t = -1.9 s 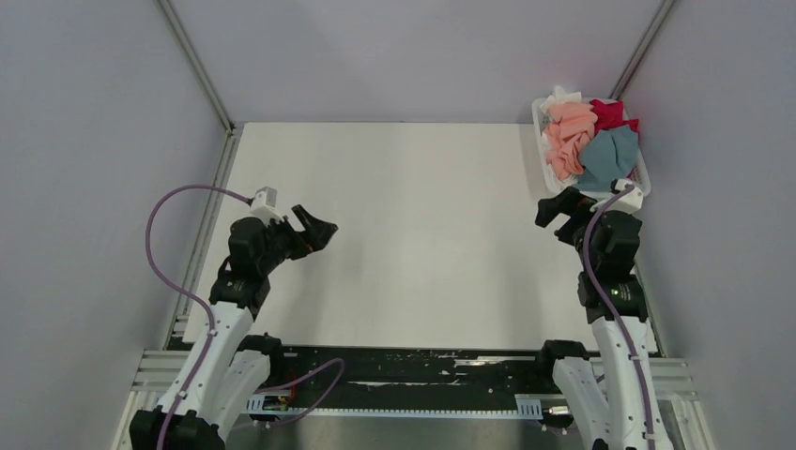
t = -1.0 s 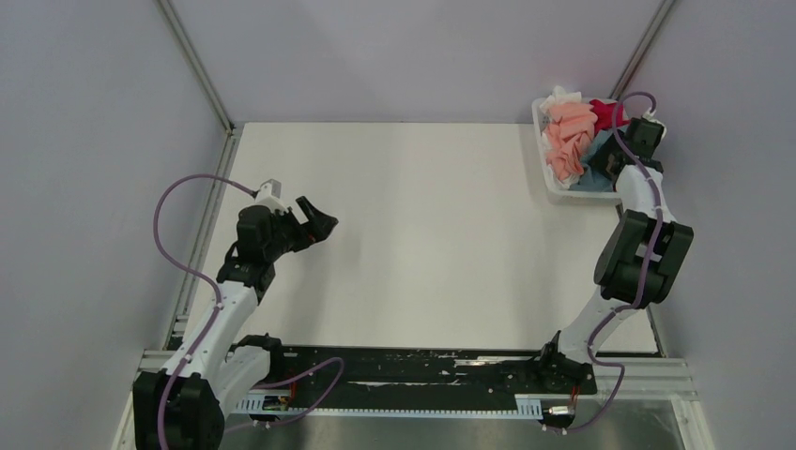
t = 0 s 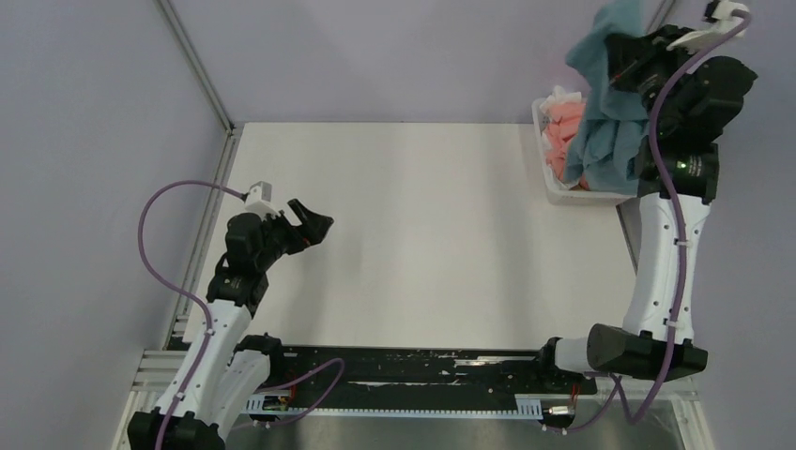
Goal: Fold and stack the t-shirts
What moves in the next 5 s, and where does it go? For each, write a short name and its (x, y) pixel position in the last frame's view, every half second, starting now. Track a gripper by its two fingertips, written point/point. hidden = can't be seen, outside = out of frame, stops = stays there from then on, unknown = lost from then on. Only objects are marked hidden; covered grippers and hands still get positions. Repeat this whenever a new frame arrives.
blue-grey t-shirt: (611, 114) (444, 169) (397, 217) (437, 242) (437, 242) (435, 243) (432, 244) (428, 242) (417, 207) (409, 195) (405, 210)
robot's left gripper: (306, 228)/(331, 219) (294, 251)/(319, 237) (287, 263)/(313, 246) (303, 272)/(328, 252) (326, 257)/(347, 242) (342, 245)/(342, 245) (328, 259)/(328, 259) (319, 258)/(319, 258) (310, 193)/(310, 193) (251, 146)/(251, 146) (169, 164)/(169, 164)
robot's right gripper: (614, 37)/(617, 37) (412, 105)/(413, 103) (496, 187)/(517, 191) (520, 210)/(556, 227) (520, 225)/(555, 243) (459, 250)/(493, 246) (431, 283)/(459, 278) (468, 287)/(470, 288) (489, 204)/(490, 204) (520, 137)/(521, 137) (573, 113)/(575, 113)

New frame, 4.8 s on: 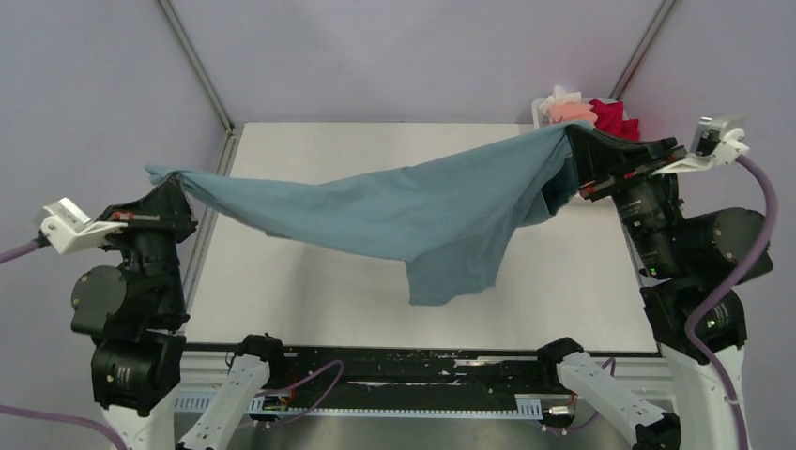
blue-grey t-shirt: (404, 210) (406, 209) (407, 208) (408, 208) (408, 210) (408, 210) (407, 209) (404, 205) (396, 193) (382, 178) (386, 213)
robot's left gripper: (176, 169)/(176, 169) (225, 110)/(225, 110) (203, 101)/(203, 101) (260, 210)/(260, 210) (276, 224)/(276, 224) (284, 237)/(284, 237) (284, 235)/(284, 235) (279, 228)/(279, 228) (266, 206)/(266, 206) (187, 133)/(187, 133) (132, 166)/(132, 166)
robot's right gripper: (568, 122)/(570, 122) (528, 89)/(530, 89) (542, 82)/(544, 82) (519, 178)/(521, 178) (489, 187)/(519, 192) (455, 241)/(493, 242) (451, 275)/(483, 275) (466, 266)/(467, 266) (484, 228)/(486, 228) (550, 129)/(552, 129) (667, 118)/(669, 115)

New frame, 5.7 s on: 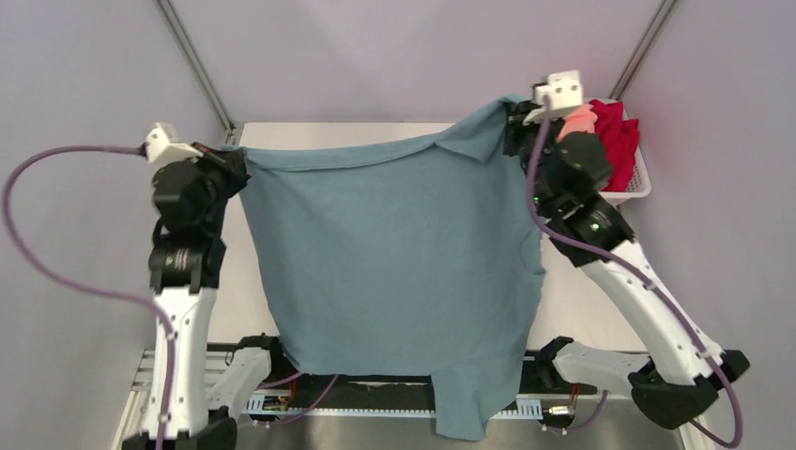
blue-grey t-shirt: (397, 264) (403, 261) (404, 254) (404, 251) stops
robot's left gripper: (240, 149)/(240, 149) (285, 176)/(285, 176) (290, 158)/(296, 152) (283, 146)/(306, 125) (311, 217)/(337, 199) (313, 243)/(339, 226) (312, 243)/(339, 226) (295, 238)/(323, 218) (272, 301)/(295, 272) (277, 324)/(292, 299) (279, 310)/(283, 303)
robot's right gripper: (513, 102)/(515, 102) (487, 151)/(489, 151) (478, 142)/(482, 143) (452, 133)/(482, 140) (442, 162)/(470, 170) (432, 147)/(458, 155) (427, 100)/(452, 107) (454, 118)/(488, 122) (458, 224)/(492, 229) (460, 222)/(494, 227) (465, 218)/(500, 224)

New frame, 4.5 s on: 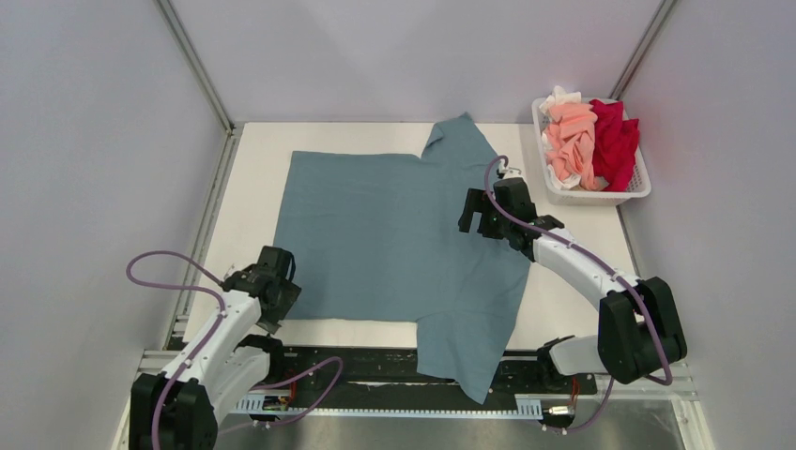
blue-grey t-shirt: (407, 246) (407, 246) (407, 246) (407, 246) (407, 246) (407, 245) (406, 238) (403, 226) (402, 214) stops
robot's left gripper: (277, 324)/(292, 300) (279, 310)/(283, 303) (281, 296)/(281, 296) (285, 286)/(285, 286) (285, 286)/(285, 286) (285, 286)/(285, 286) (287, 289)/(287, 289) (287, 272)/(287, 272) (286, 248)/(286, 248) (287, 237)/(287, 237) (290, 233)/(290, 233)
robot's right gripper: (460, 222)/(494, 227) (465, 218)/(500, 224) (439, 280)/(472, 271) (460, 380)/(480, 364) (472, 378)/(484, 370) (479, 375)/(480, 375) (469, 325)/(471, 325) (472, 269)/(473, 268) (475, 235)/(477, 235) (488, 224)/(489, 224) (488, 209)/(489, 209)

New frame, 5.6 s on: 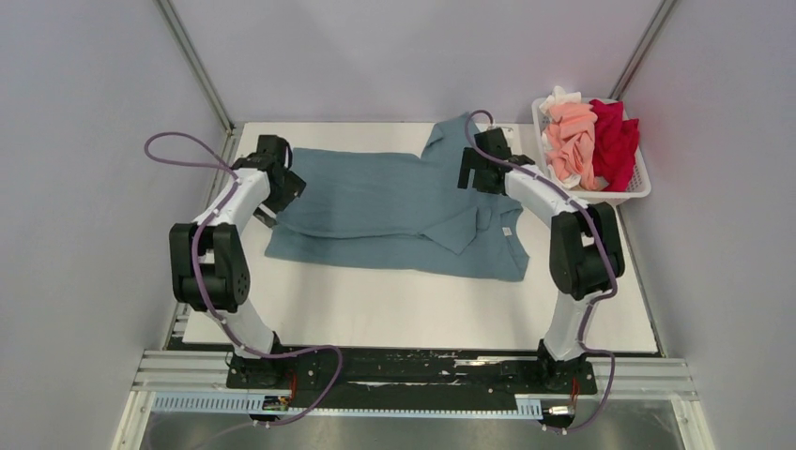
blue-grey t-shirt: (402, 208) (402, 208) (402, 208) (402, 208) (402, 208) (402, 207) (407, 234) (410, 259) (412, 270) stops
robot's left gripper: (275, 222)/(296, 196) (300, 242)/(326, 221) (305, 248)/(332, 229) (299, 249)/(326, 230) (307, 232)/(333, 213) (304, 220)/(330, 202) (300, 257)/(326, 237) (303, 285)/(326, 260) (301, 304)/(323, 277) (276, 249)/(299, 222) (266, 232)/(286, 207)
robot's right gripper: (467, 184)/(501, 189) (449, 230)/(480, 236) (436, 227)/(466, 234) (421, 164)/(450, 172) (438, 225)/(470, 229) (443, 237)/(475, 241) (454, 266)/(486, 271) (464, 292)/(498, 299) (469, 294)/(503, 302) (457, 205)/(493, 211) (446, 150)/(477, 154)

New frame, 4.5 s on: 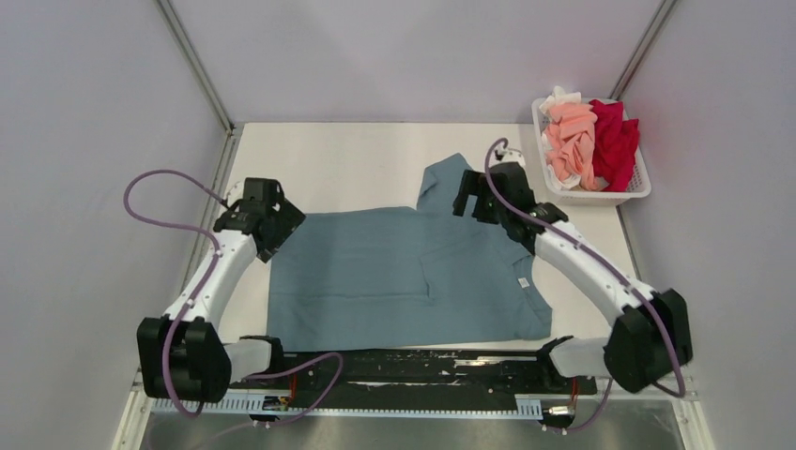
blue-grey t-shirt: (412, 270) (412, 270) (412, 270) (412, 270) (412, 270) (412, 270) (412, 269) (412, 266) (410, 271) (409, 283) (409, 290)
robot's left gripper: (275, 249)/(298, 222) (266, 232)/(286, 207) (266, 234)/(287, 210) (267, 229)/(288, 206) (270, 225)/(290, 205) (274, 224)/(286, 213) (280, 219)/(280, 219) (287, 205)/(287, 205) (286, 220)/(286, 220) (276, 253)/(276, 253) (268, 260)/(268, 260)
robot's right gripper: (457, 204)/(492, 210) (445, 150)/(477, 153) (441, 149)/(467, 150) (451, 159)/(459, 159) (459, 160)/(460, 160) (462, 162)/(463, 162) (470, 156)/(471, 156) (471, 160)/(472, 159) (468, 185)/(469, 185) (497, 220)/(498, 220) (502, 246)/(503, 246)

